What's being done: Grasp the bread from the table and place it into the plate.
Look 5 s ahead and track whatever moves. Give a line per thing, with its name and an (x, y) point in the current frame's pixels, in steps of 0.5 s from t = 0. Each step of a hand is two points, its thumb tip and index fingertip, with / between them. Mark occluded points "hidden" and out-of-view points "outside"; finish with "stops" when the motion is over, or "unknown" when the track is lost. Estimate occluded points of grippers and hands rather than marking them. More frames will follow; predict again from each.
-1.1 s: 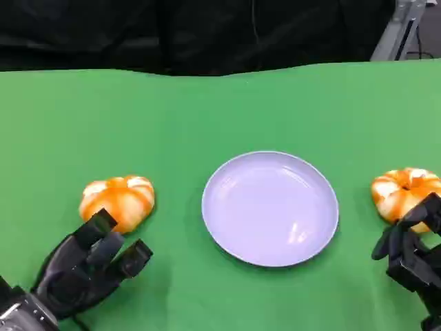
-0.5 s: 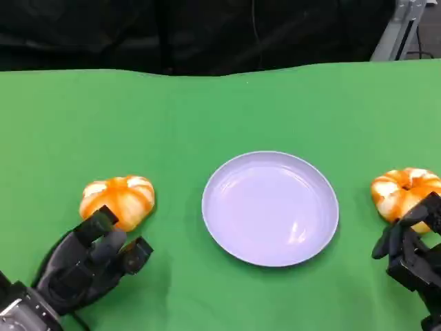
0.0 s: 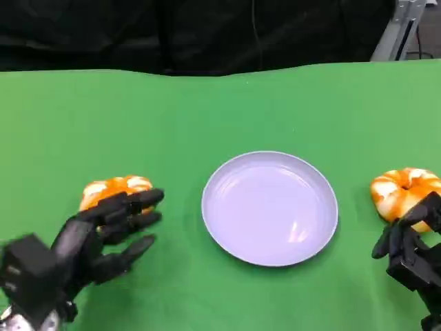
orange and white bread roll: (117, 204) (117, 204) (118, 204) (119, 204) (119, 204) (121, 203) (134, 196) (167, 172) (204, 169) (239, 185) (257, 200)
left robot hand: (153, 239)/(162, 194) (150, 238)/(151, 170) (127, 232)/(134, 166) (118, 239)/(131, 183) (118, 234)/(132, 182) (124, 225)/(133, 184) (139, 218)/(143, 179) (172, 197)/(175, 156) (207, 194)/(213, 153) (239, 209)/(250, 169) (254, 225)/(272, 183)

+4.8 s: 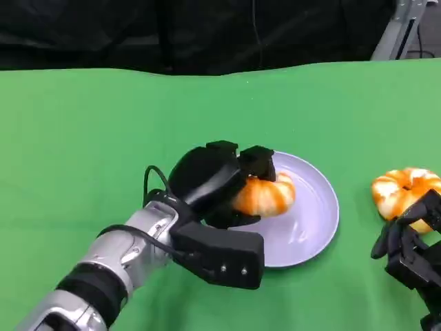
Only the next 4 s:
orange and white bread roll: (260, 194) (254, 208) (249, 214) stops
left robot hand: (258, 219)/(272, 179) (247, 236)/(271, 189) (236, 232)/(273, 170) (224, 204)/(248, 168) (169, 231)/(172, 219) (133, 250)/(137, 229) (116, 247)/(121, 222) (112, 247)/(117, 222) (112, 248)/(118, 224)

